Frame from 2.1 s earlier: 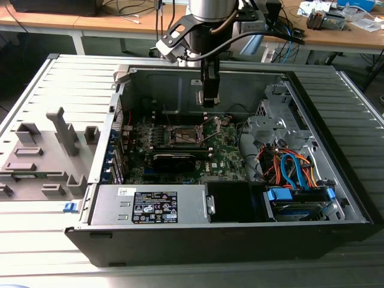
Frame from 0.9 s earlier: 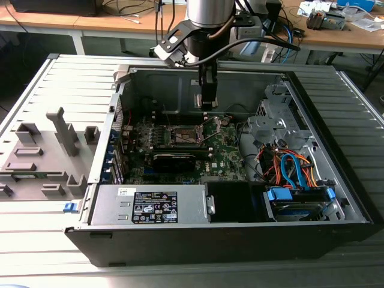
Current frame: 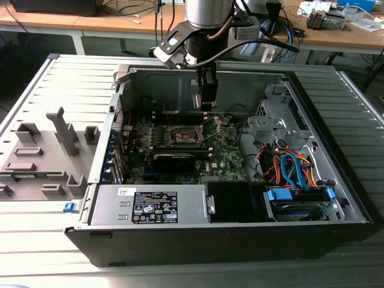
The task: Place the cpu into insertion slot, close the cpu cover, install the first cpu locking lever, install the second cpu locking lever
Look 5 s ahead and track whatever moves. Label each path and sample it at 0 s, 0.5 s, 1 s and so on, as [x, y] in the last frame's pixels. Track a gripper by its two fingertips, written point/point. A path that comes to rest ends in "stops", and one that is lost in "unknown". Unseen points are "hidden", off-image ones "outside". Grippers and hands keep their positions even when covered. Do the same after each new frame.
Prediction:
silver cpu chip: [205, 102] [204, 102] [203, 102] [202, 102] [201, 102] [200, 102] [200, 103] [199, 103] stops
gripper: [206, 110]/[204, 97] [206, 110]/[204, 97] [204, 110]/[202, 97] [203, 110]/[201, 97] [202, 111]/[200, 97] [202, 111]/[200, 98] [201, 111]/[199, 98] [201, 111]/[199, 98] [200, 111]/[198, 98] stops

